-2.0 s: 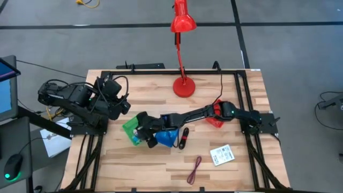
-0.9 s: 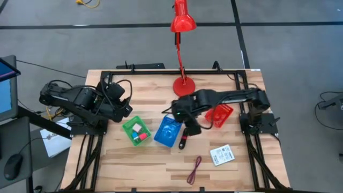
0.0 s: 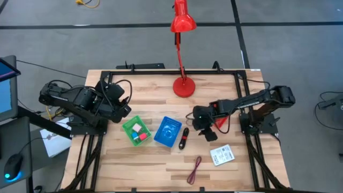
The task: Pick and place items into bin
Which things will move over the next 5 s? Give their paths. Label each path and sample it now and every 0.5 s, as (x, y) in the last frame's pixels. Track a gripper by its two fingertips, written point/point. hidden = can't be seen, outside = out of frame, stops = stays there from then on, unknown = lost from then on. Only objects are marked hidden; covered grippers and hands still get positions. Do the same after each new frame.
black cable bundle with red strap: (184, 138) (184, 138) (181, 139) (181, 139) (181, 139) (181, 138) (182, 137) (184, 135) (171, 132) (168, 131) (167, 131)
robot's right gripper: (198, 135)/(196, 131) (186, 136)/(184, 133) (185, 141)/(180, 136) (186, 143)/(180, 137) (185, 143)/(179, 137) (184, 141)/(179, 136) (185, 140)/(184, 139) (184, 138)/(183, 136) (170, 133)/(169, 131) (166, 133)/(165, 131) (167, 132)/(165, 130)

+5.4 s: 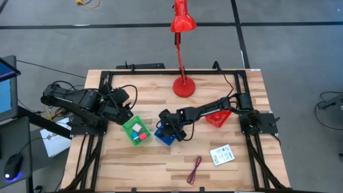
robot's right gripper: (168, 131)/(164, 127) (169, 133)/(164, 128) (185, 144)/(181, 139) (199, 164)/(194, 159) (194, 171)/(190, 166) (196, 177)/(192, 173) (196, 178)/(193, 174) (196, 177)/(193, 173) (196, 175)/(192, 172) stops

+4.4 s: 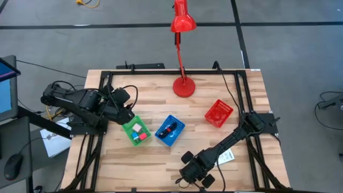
maroon coiled wire: hidden hidden hidden (181, 152) (177, 145) (171, 135) (168, 129) hidden hidden hidden hidden
blue plastic basket: (170, 130) (170, 130) (170, 130) (170, 130) (170, 130) (170, 130) (171, 130) (173, 129) (173, 127) (173, 125) (173, 124)
robot's right gripper: (196, 176)/(193, 172) (196, 174)/(193, 171) (192, 170)/(191, 169) (185, 161)/(185, 161) (176, 142)/(175, 141) (171, 132)/(171, 131) (172, 134)/(172, 134) (174, 136)/(174, 136) (174, 134)/(172, 131) (174, 127)/(171, 124) (168, 126)/(166, 123)

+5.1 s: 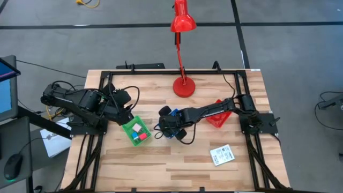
robot's left gripper: (127, 96)/(132, 104) (127, 96)/(132, 104) (127, 96)/(132, 104) (127, 96)/(132, 104) (127, 96)/(132, 104) (127, 96)/(132, 104) (132, 96)/(138, 103) (176, 124)/(175, 133) (206, 143)/(203, 150) (214, 155)/(210, 162) (215, 155)/(211, 162)
robot's right gripper: (168, 126)/(166, 123) (167, 130)/(165, 127) (164, 129)/(162, 126) (164, 129)/(162, 126) (168, 125)/(166, 122) (190, 131)/(189, 127) (214, 136)/(213, 132) (227, 145)/(228, 142) (232, 151)/(232, 150) stops

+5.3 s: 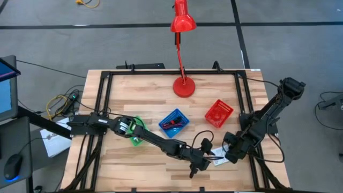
flat white labelled packet: (221, 155) (214, 151) (211, 152) (208, 153) (205, 154) (206, 155) (206, 153) stops
robot's left gripper: (216, 155)/(212, 162) (213, 152)/(208, 159) (206, 149)/(202, 155) (206, 148)/(202, 153) (195, 146)/(190, 151) (203, 152)/(198, 157) (204, 152)/(200, 157) (202, 152)/(197, 157) stops
robot's right gripper: (230, 152)/(230, 152) (221, 149)/(221, 149) (214, 150)/(214, 150) (214, 152)/(214, 152) (215, 151)/(215, 151) (213, 149)/(213, 149) (210, 148)/(210, 148) (215, 153)/(215, 153) (218, 153)/(218, 153) (218, 152)/(218, 152) (216, 153)/(216, 153)

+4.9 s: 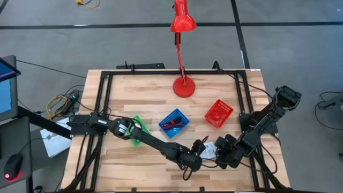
flat white labelled packet: (207, 151) (206, 152) (209, 150) (210, 153) (210, 157) (211, 160) (211, 158) stops
robot's left gripper: (202, 152)/(196, 157) (204, 152)/(199, 157) (206, 142)/(202, 147) (208, 144)/(204, 149) (209, 145)/(205, 150) (209, 144)/(205, 150) (201, 138)/(198, 144) (204, 146)/(203, 148) (206, 152)/(206, 152) (206, 149)/(206, 149) (205, 149)/(205, 149)
robot's right gripper: (216, 153)/(216, 153) (213, 155)/(213, 155) (212, 158)/(212, 158) (207, 157)/(207, 156) (207, 160)/(207, 160) (211, 163)/(210, 161) (226, 156)/(226, 154) (225, 160)/(225, 158) (221, 168)/(221, 166) (218, 169)/(218, 167) (217, 166)/(217, 162)

